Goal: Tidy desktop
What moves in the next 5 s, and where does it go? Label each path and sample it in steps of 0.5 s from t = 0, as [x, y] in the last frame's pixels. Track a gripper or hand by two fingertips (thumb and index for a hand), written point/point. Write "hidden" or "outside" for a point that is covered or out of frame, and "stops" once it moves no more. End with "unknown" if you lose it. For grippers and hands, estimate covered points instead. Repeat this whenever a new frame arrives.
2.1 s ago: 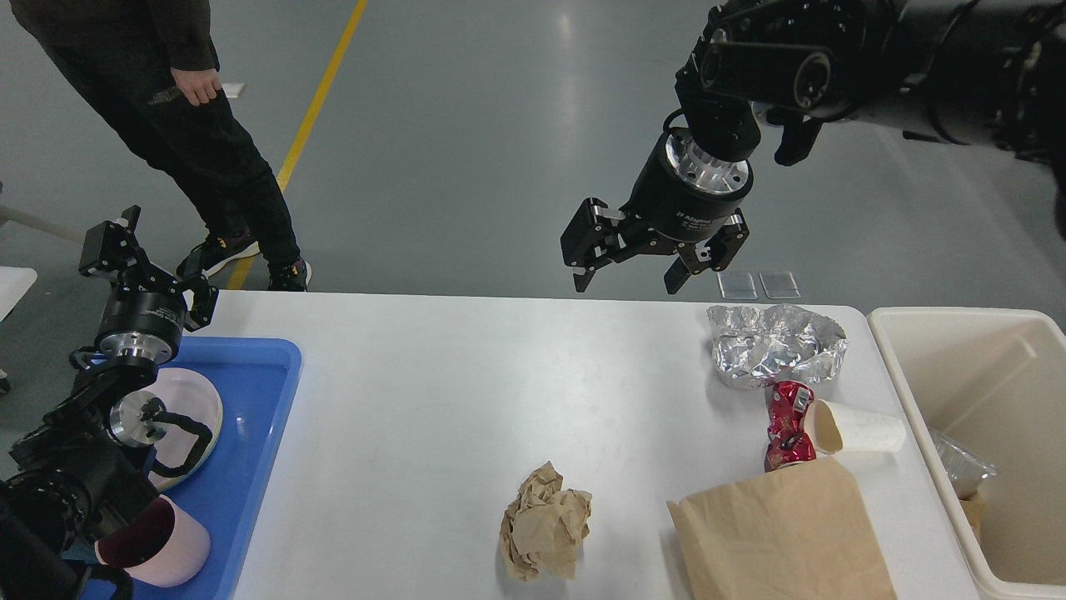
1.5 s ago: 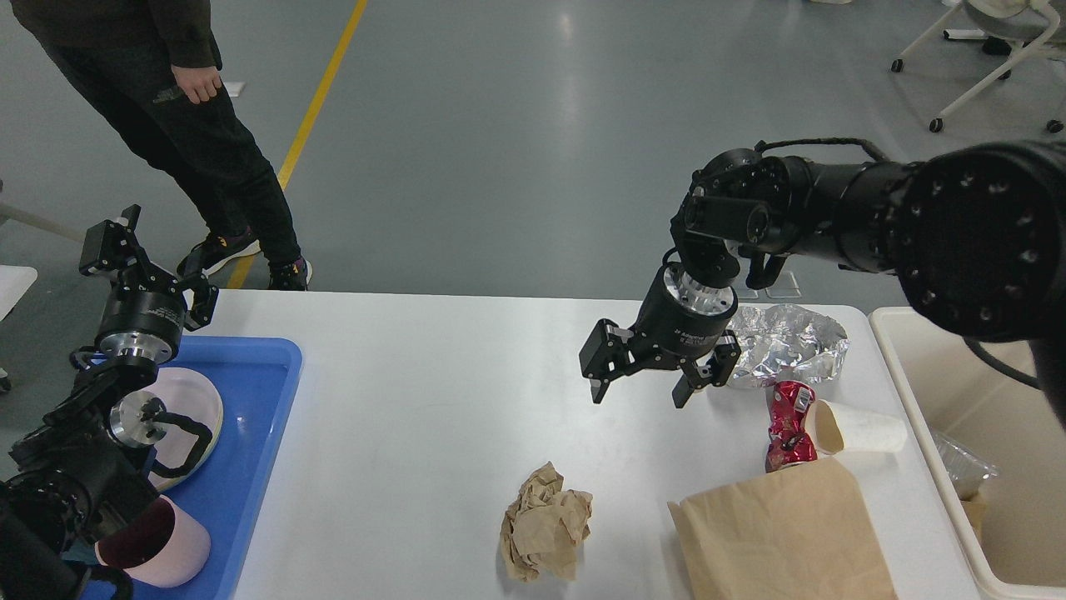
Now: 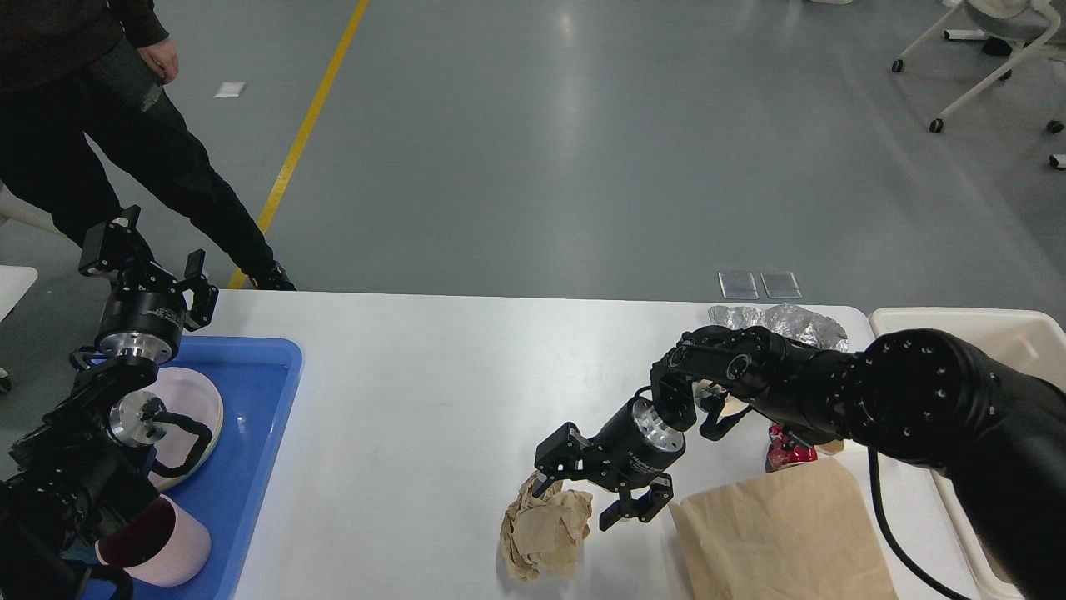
crumpled brown paper: [545, 527] [543, 531] [540, 535] [566, 443] [635, 255] [828, 237] [993, 393] [957, 477] [961, 486] [966, 496] [966, 497]
hand on the right: [160, 75]/[167, 83] [154, 69]/[162, 79] [164, 68]/[172, 77] [173, 67]/[180, 76] [173, 70]/[180, 79] [175, 76]/[183, 86] [173, 80]/[181, 90] [172, 82]/[180, 92] stops
robot's right gripper: [537, 499]/[599, 526] [527, 507]/[586, 537] [559, 521]/[559, 521] [572, 436]/[572, 436] [647, 231]/[647, 231] [889, 219]/[889, 219] [1015, 348]/outside [952, 320]/[1014, 363] [785, 272]/[860, 287] [737, 194]/[825, 206] [777, 330]/[844, 350]

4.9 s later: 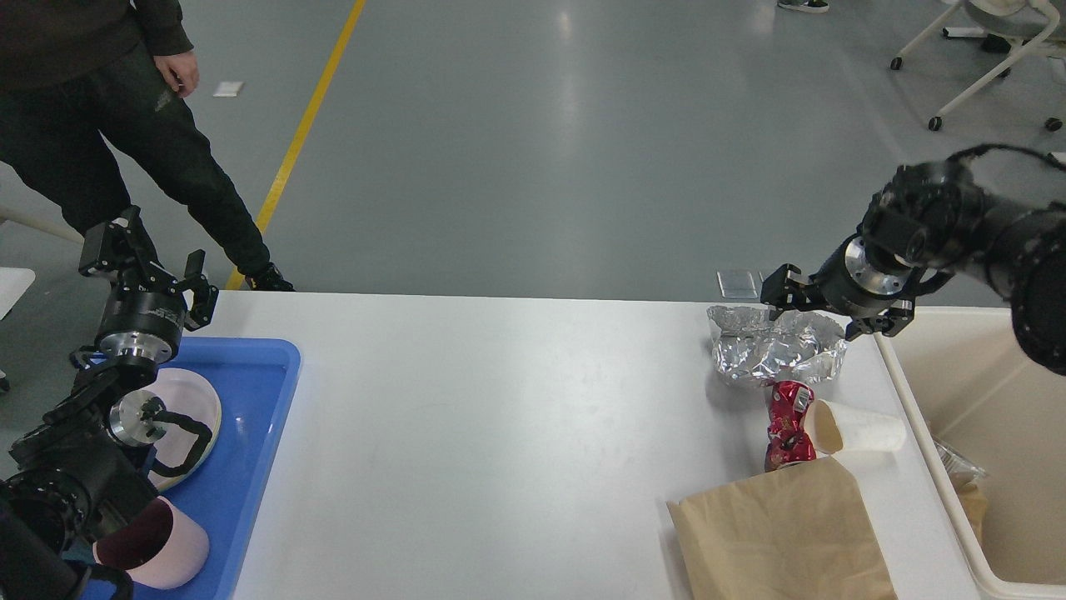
crumpled aluminium foil tray: [776, 345] [776, 345] [776, 345] [762, 362] [741, 341] [759, 212] [853, 148] [1037, 344] [1012, 536] [1015, 556] [1009, 560]
white paper cup: [855, 428] [855, 428] [855, 428] [862, 438] [873, 464] stops
hand on the left: outside outside [25, 157]/[27, 170] [16, 158]/[15, 173] [11, 157]/[11, 172] [9, 152]/[7, 167] [3, 152]/[2, 165] outside outside outside outside
hand on the right: [175, 88]/[183, 98] [179, 90]/[188, 100] [177, 94]/[185, 104] [174, 99]/[182, 109] [172, 100]/[180, 110] [212, 78]/[223, 89] [182, 100]/[191, 111] [136, 124]/[148, 136] [70, 122]/[82, 135] [143, 111]/[153, 121] [153, 104]/[162, 114]
robot's right gripper: [775, 319]/[844, 336] [810, 348]/[868, 380] [806, 356]/[841, 378] [801, 376]/[801, 376] [785, 353]/[785, 353] [806, 226]/[806, 226] [911, 147]/[911, 147] outside [1054, 413]/outside [868, 262]/[933, 296] [715, 253]/[796, 272]

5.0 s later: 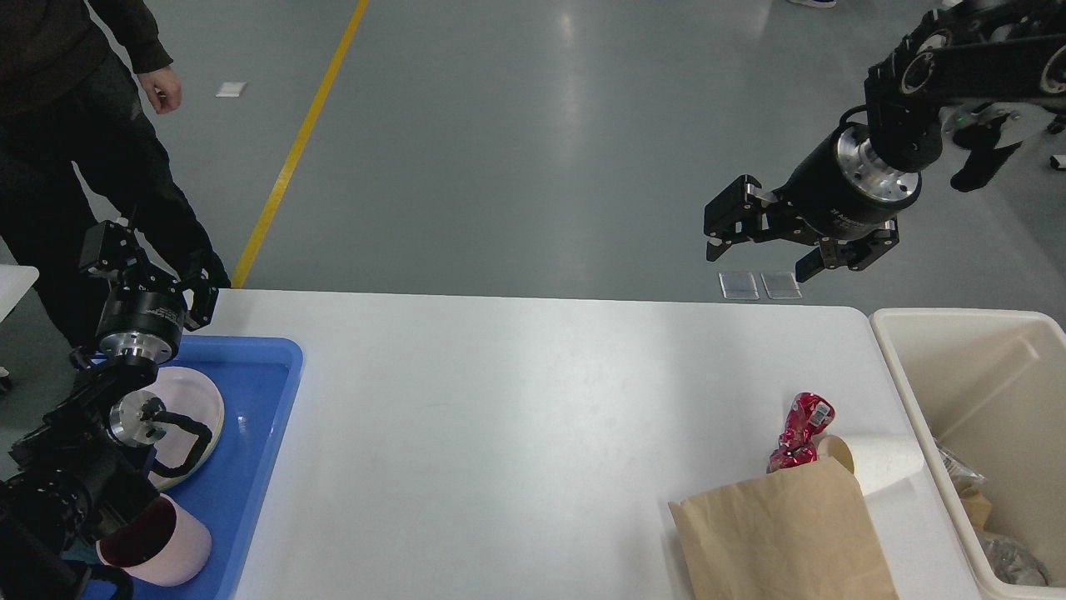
brown paper bag: [781, 543] [782, 544] [783, 545] [777, 556] [766, 568] [759, 577] [767, 411] [782, 219] [913, 310] [975, 437] [1016, 522]
hand on the right: [153, 103]/[162, 113] outside outside outside outside outside outside outside [15, 108]/[22, 117] [32, 109]/[43, 118] [34, 106]/[48, 115]
robot's right gripper: [715, 254]/[796, 272] [788, 423]/[870, 423] [840, 538]/[924, 540] [836, 563]/[917, 568] [828, 563]/[853, 567] [816, 581]/[816, 581] [788, 416]/[788, 416] [857, 185]/[857, 185] outside outside [967, 302]/[1039, 336]

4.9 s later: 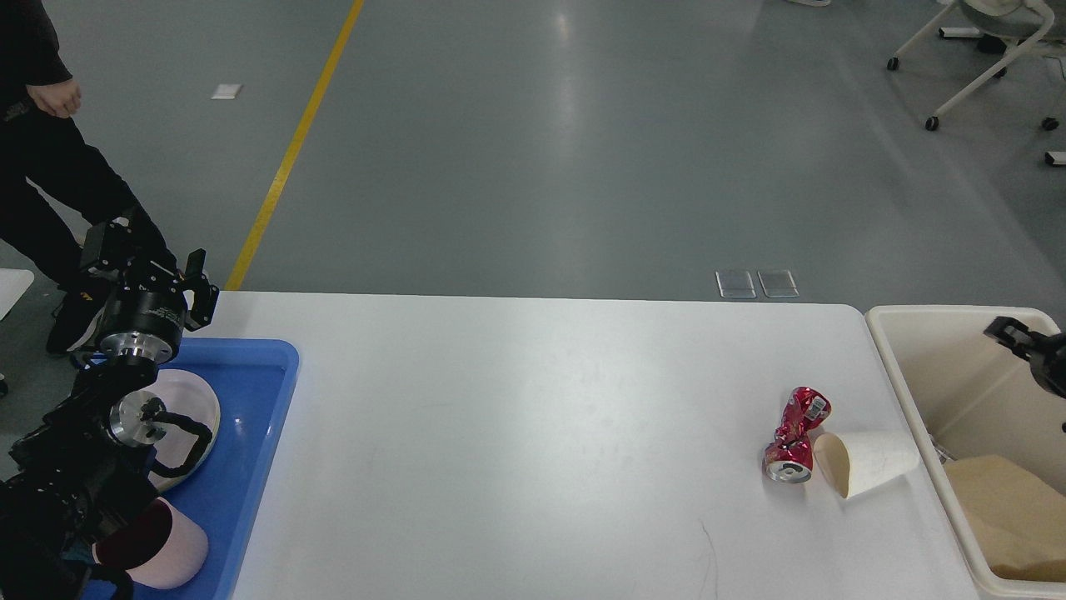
crushed red can: [796, 435] [801, 437] [801, 437] [801, 437] [801, 437] [801, 437] [805, 403] [811, 341] [831, 182] [980, 231] [1019, 416]
hand on the right: [38, 107]/[52, 115] [7, 105]/[18, 113] [21, 107]/[32, 115] [17, 108]/[30, 117] [17, 107]/[31, 115] [18, 105]/[32, 114] outside outside outside outside outside
robot's right gripper: [992, 321]/[1063, 360] [770, 242]/[842, 256] [716, 279]/[802, 281] [758, 375]/[828, 389] [771, 400]/[836, 415] [778, 410]/[825, 421] [791, 420]/[791, 420] [813, 339]/[813, 339] [830, 173]/[830, 173] [1028, 242]/[1028, 242] [1055, 372]/outside

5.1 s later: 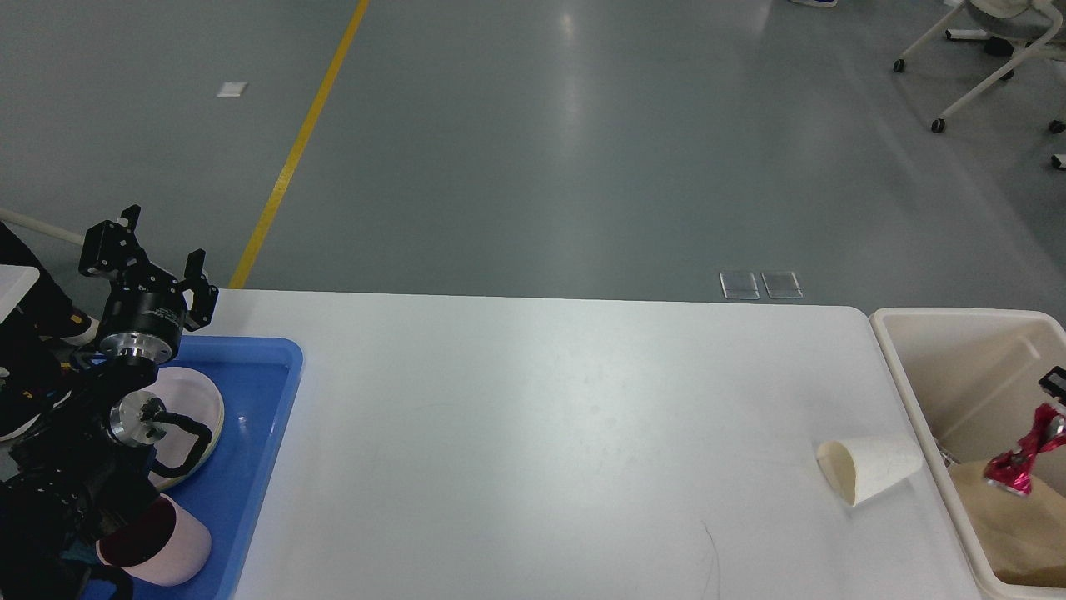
crushed red can: [1026, 450] [964, 455] [942, 436] [933, 428] hidden hidden hidden [933, 428] stops
white paper cup: [868, 467] [868, 467] [868, 467] [868, 467] [868, 467] [868, 467] [855, 421] [838, 359] [912, 319] [1034, 352] [1064, 393]
hand on the right: outside outside outside outside outside outside outside outside outside [0, 117]/[5, 128] [73, 87]/[87, 95]
robot's right gripper: [1053, 383]/outside [997, 331]/[1062, 378] [870, 296]/[937, 340] [805, 304]/[879, 347] [864, 393]/[918, 447] [858, 429]/[904, 484] [847, 463]/[847, 463] [832, 337]/[832, 337] [829, 158]/[829, 158] [1040, 314]/[1040, 314] [1063, 355]/outside

